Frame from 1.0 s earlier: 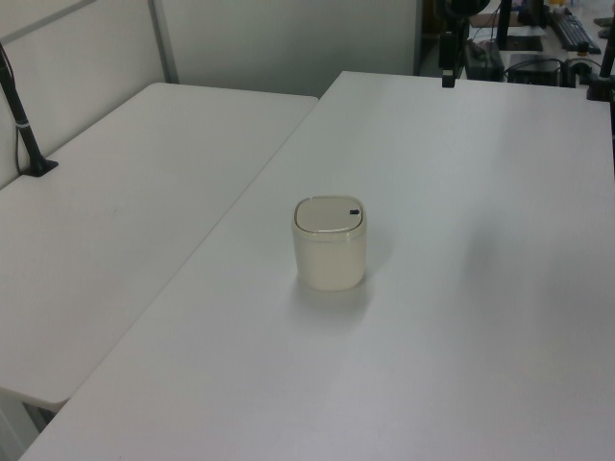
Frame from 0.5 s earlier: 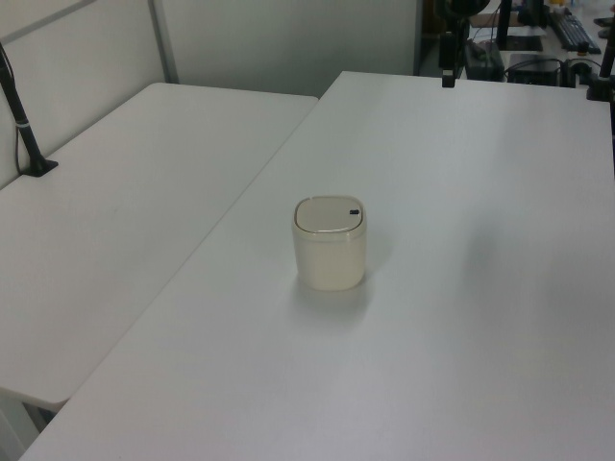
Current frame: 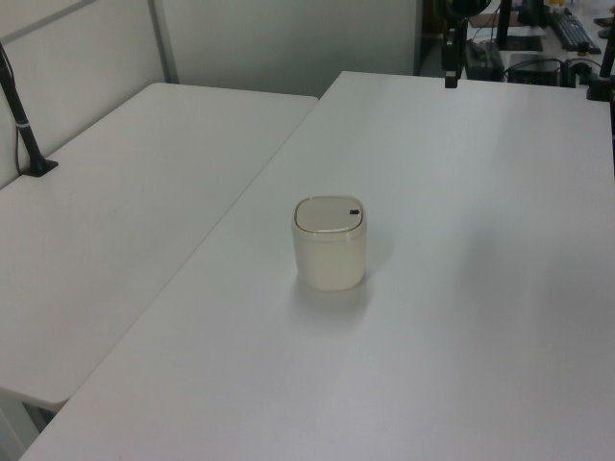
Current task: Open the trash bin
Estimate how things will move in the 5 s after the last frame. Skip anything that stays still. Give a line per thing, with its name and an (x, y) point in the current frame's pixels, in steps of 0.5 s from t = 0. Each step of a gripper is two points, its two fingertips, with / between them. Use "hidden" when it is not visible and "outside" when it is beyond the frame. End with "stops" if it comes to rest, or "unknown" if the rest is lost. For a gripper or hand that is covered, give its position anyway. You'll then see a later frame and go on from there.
gripper: (455, 78)/(451, 88) (447, 88)/(447, 89) (417, 122)/(417, 122) (374, 157)/(374, 158) (354, 189)/(354, 190) (341, 213)/(341, 213) (339, 203)/(339, 203) (379, 146)/(379, 147) (419, 103)/(419, 103) (435, 90)/(433, 96) (440, 73)/(433, 95)

